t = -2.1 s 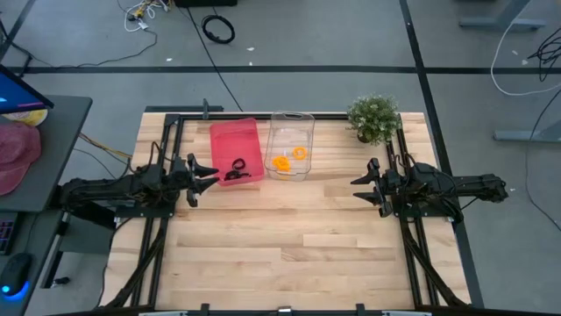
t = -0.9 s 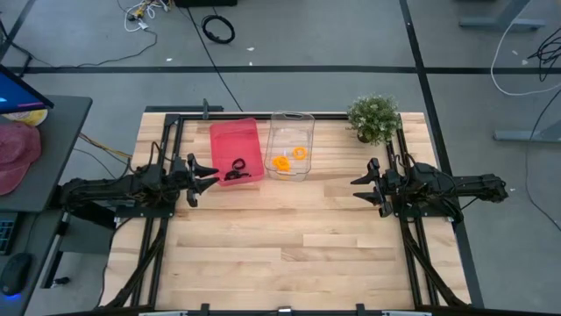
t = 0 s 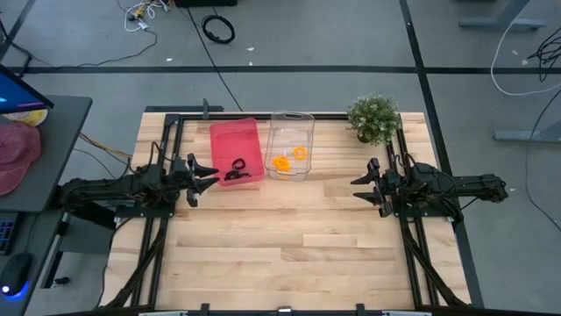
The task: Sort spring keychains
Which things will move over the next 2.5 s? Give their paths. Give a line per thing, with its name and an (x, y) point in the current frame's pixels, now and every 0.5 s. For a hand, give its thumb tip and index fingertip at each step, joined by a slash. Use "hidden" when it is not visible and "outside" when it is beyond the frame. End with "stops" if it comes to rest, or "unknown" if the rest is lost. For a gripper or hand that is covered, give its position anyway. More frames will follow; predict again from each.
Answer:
human hand: outside outside (0, 301)/(4, 287) (0, 287)/(9, 271) (0, 276)/(10, 262) (0, 275)/(9, 262)

